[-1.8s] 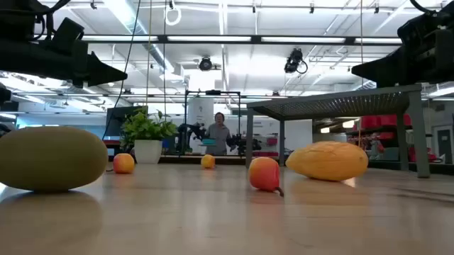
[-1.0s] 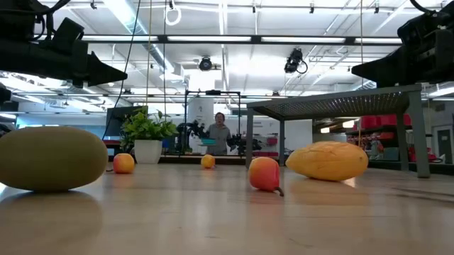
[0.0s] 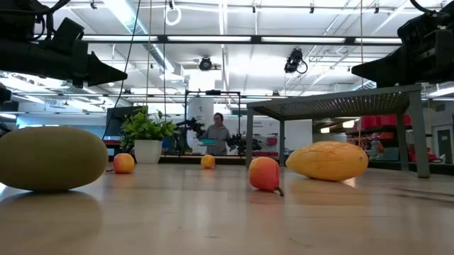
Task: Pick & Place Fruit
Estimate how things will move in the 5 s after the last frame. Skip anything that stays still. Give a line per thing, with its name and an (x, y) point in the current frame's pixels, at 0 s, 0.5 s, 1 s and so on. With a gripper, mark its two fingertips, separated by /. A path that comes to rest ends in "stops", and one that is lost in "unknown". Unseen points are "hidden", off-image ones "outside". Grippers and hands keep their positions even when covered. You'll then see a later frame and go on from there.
robot's left gripper: (126, 78)/(127, 78) (126, 78)/(127, 78) (126, 78)/(127, 78) (126, 78)/(127, 78) (128, 76)/(128, 74) (121, 27)/(118, 22) (129, 24)/(123, 14) (25, 5)/outside outside outside outside

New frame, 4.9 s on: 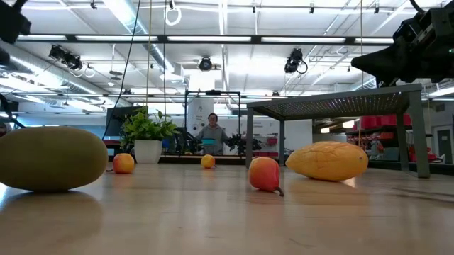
teal collapsible colander: hidden hidden hidden hidden (32, 35) (121, 27) (197, 38) (197, 60) (197, 82) (195, 93) (193, 96)
robot's left gripper: outside outside outside outside (48, 40)/(46, 38) (150, 38)/(150, 36) (171, 60)/(172, 59) (164, 86)/(165, 85) (175, 88)/(176, 87) (178, 84)/(179, 82) (178, 82)/(179, 80)
robot's right gripper: (355, 59)/(355, 59) (355, 59)/(355, 59) (355, 59)/(355, 59) (355, 59)/(355, 59) (366, 37)/(366, 37) (357, 29)/(357, 29) (315, 9)/(314, 9) (250, 2)/(247, 4) (218, 59)/(214, 55) (220, 74)/(215, 67) (225, 94)/(219, 87)

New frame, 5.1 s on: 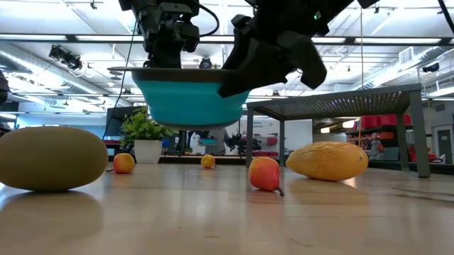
teal collapsible colander: (192, 97) (195, 100) (198, 96) (203, 93) (220, 79) (250, 44) (277, 52) (303, 66) (330, 66) (348, 62) (357, 59)
robot's left gripper: (180, 83)/(180, 82) (185, 95)/(185, 94) (186, 95)/(187, 93) (189, 95)/(192, 86) (184, 32)/(189, 18) outside outside outside outside stops
robot's right gripper: (224, 92)/(219, 84) (239, 105)/(231, 96) (236, 101)/(233, 97) (236, 96)/(234, 95) (229, 56)/(228, 56) (261, 29)/(261, 29) (300, 34)/(300, 34) (300, 53)/(300, 53) (315, 60)/(315, 60) (341, 49)/(341, 49) (340, 47)/(340, 47)

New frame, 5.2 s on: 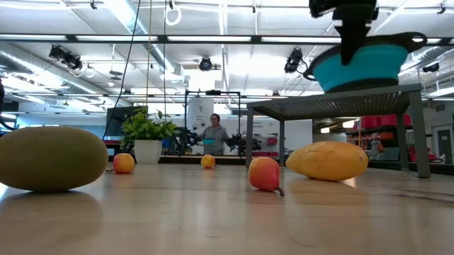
robot's right gripper: (351, 61)/(351, 60) (351, 61)/(351, 61) (352, 62)/(352, 61) (352, 62)/(354, 62) (346, 54)/(350, 55) outside/(308, 11) (326, 60)/(327, 68) (326, 108)/(333, 112) (313, 126)/(327, 129) (314, 143)/(329, 145) (316, 148)/(329, 148)

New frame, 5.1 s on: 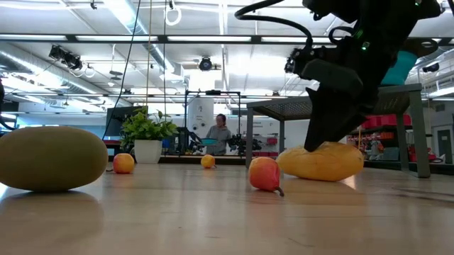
yellow-orange mango: (321, 161) (312, 161) (314, 157) (306, 137) (326, 100) (345, 62) (356, 40) hidden hidden hidden hidden
robot's right gripper: (315, 152)/(327, 151) (314, 161)/(324, 158) (320, 169)/(329, 164) (307, 135)/(313, 137) (311, 11)/(318, 21) (351, 32)/(360, 33) (356, 39)/(367, 39) (373, 3)/(372, 23) outside outside outside

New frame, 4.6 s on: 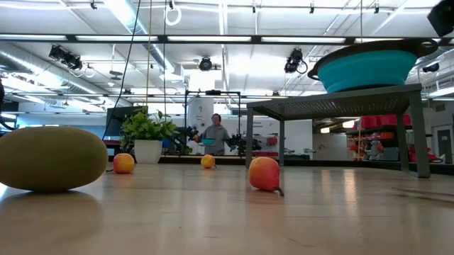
robot's right gripper: outside outside outside outside outside outside/(377, 11) (332, 27)/(341, 28) (335, 37)/(345, 37) (333, 34)/(341, 37) (349, 10)/(343, 33) (398, 1)/(365, 39)

